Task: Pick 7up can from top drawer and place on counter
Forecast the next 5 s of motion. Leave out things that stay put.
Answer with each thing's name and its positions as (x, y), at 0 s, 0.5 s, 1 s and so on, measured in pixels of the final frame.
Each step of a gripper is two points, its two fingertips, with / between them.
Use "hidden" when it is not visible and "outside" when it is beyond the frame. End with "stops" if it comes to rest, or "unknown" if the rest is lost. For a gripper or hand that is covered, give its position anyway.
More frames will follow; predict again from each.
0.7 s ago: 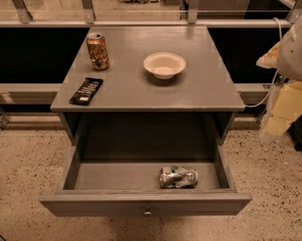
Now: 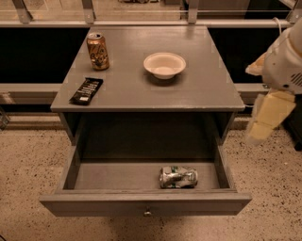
robot gripper with tan fingers: (252, 143)/(247, 71) (233, 159)/(228, 96) (213, 174)/(208, 121) (199, 187)/(193, 141) (193, 189)/(188, 146) (190, 189)/(186, 151) (189, 189)/(186, 158) (189, 190)/(186, 163) (187, 190)/(184, 167) (184, 189)/(181, 170) (182, 184)/(181, 164)

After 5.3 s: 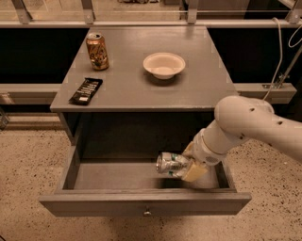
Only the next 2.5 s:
crushed silver-green 7up can: (175, 166) (180, 140) (186, 113) (189, 96) (186, 94) (185, 93)
robot gripper with tan fingers: (182, 179)/(181, 158) (189, 153)/(188, 131) (195, 127)/(194, 104) (199, 110)/(198, 86) (197, 108)/(196, 85) (195, 106)/(194, 85)

